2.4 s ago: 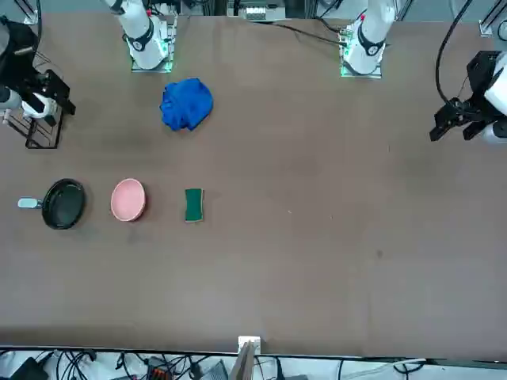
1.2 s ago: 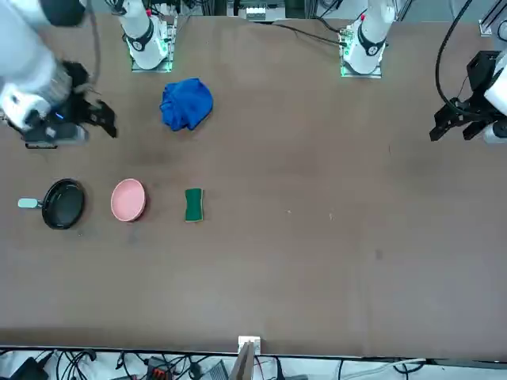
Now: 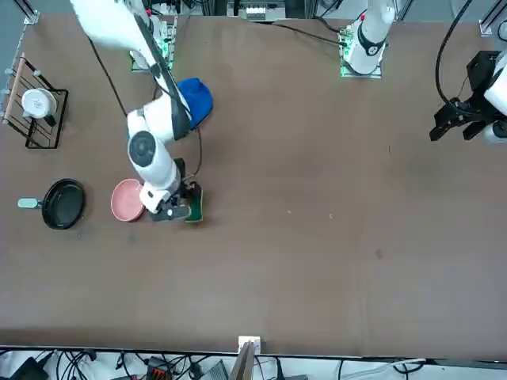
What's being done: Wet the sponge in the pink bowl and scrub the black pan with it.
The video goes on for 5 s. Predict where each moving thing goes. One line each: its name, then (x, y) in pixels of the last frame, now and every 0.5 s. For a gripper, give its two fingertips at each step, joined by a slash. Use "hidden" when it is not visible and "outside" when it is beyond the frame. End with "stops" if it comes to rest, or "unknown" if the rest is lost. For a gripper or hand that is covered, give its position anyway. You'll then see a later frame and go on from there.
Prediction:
green and yellow sponge: (194, 205) (194, 205) (194, 205) (194, 205) (194, 205) (188, 203) (168, 203) (120, 199) (108, 195) (119, 195) (127, 197)
left gripper: (200, 192)/(182, 194) (205, 199)/(183, 200) (207, 201)/(185, 203) (204, 203)/(188, 204) (199, 204)/(192, 205) (193, 202)/(186, 203) (174, 201)/(166, 203) (128, 198)/(121, 199) (115, 195)/(108, 196) (126, 195)/(119, 195) (133, 198)/(126, 198)

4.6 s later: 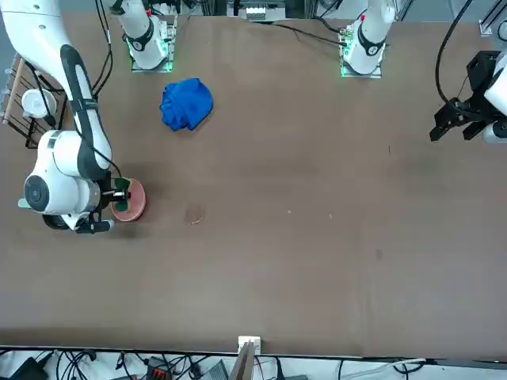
green and yellow sponge: (122, 195) (128, 198) (130, 200) (130, 201) (112, 196) (83, 191) (65, 193) (60, 196) (62, 201) (65, 207) (68, 205)
left gripper: (129, 195)/(122, 196) (135, 199)/(128, 199) (136, 201)/(129, 201) (136, 202)/(129, 202) (119, 196)/(112, 197) (90, 191)/(83, 192) (72, 193)/(65, 193) (67, 196)/(60, 196) (70, 202)/(62, 202) (72, 208)/(65, 208) (75, 205)/(68, 205)

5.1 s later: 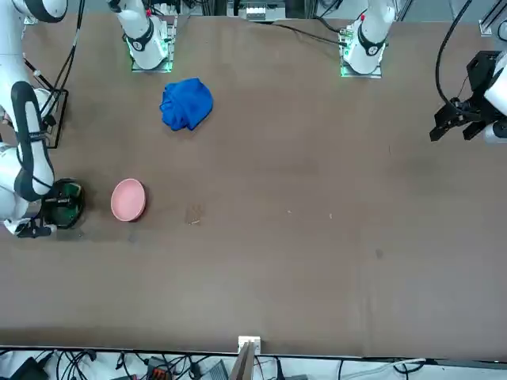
green and yellow sponge: (69, 202) (64, 192) (56, 197) (60, 205) (65, 208) (67, 198) (60, 193) (58, 201) (60, 208) (69, 206) (63, 201)
left gripper: (76, 202)/(69, 202) (71, 192)/(64, 192) (63, 197)/(56, 197) (67, 205)/(60, 205) (71, 209)/(64, 209) (73, 198)/(66, 199) (66, 193)/(59, 194) (64, 201)/(57, 201) (66, 209)/(59, 209) (75, 205)/(68, 206) (70, 201)/(63, 201)

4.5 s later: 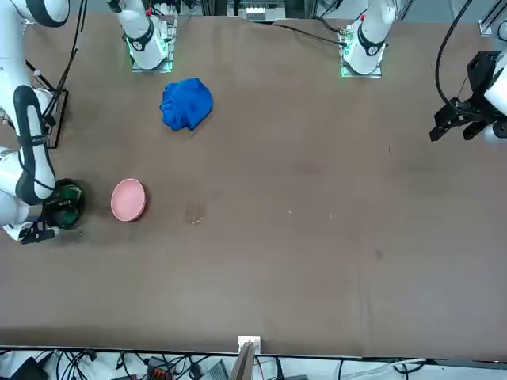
green and yellow sponge: (69, 206) (63, 201) (59, 198) (94, 197) (140, 198) (183, 201) (194, 202) stops
left gripper: (75, 205)/(68, 206) (70, 201)/(63, 201) (67, 197)/(59, 198) (101, 197)/(94, 198) (148, 198)/(140, 199) (190, 199)/(182, 200) (200, 201)/(193, 201) (199, 202)/(192, 202) (203, 202)/(188, 203) (204, 201)/(184, 203) (180, 192)/(157, 194)

